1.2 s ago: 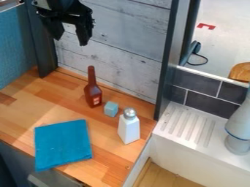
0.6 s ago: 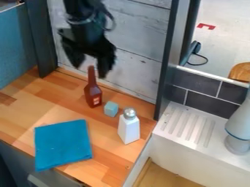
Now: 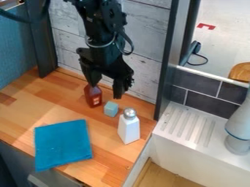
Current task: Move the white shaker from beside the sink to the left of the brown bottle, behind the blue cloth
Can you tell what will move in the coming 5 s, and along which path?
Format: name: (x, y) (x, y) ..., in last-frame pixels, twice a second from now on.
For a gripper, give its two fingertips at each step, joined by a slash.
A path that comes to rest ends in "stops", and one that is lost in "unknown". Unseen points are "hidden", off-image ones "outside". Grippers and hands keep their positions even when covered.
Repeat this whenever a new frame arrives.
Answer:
white shaker with silver cap: (129, 127) (129, 127) (129, 127) (129, 127) (129, 127) (132, 124) (132, 102) (119, 58) (88, 43) (73, 52) (51, 62)
black robot gripper: (93, 86)/(117, 98) (99, 98)/(120, 112) (103, 105)/(123, 120) (108, 108)/(128, 123) (117, 112)/(134, 124) (124, 112)/(138, 121) (123, 88)/(136, 96) (106, 44)/(121, 49) (75, 31)/(89, 35) (60, 41)/(74, 45) (38, 51)/(52, 56)

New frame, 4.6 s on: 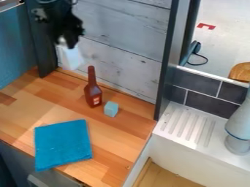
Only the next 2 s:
white shaker with silver cap: (69, 55) (46, 64) (38, 84) (41, 93) (43, 96)
black robot gripper: (57, 44)/(71, 48) (33, 53)/(47, 57) (25, 74)/(37, 78) (24, 82)/(39, 87) (29, 89)/(49, 95)

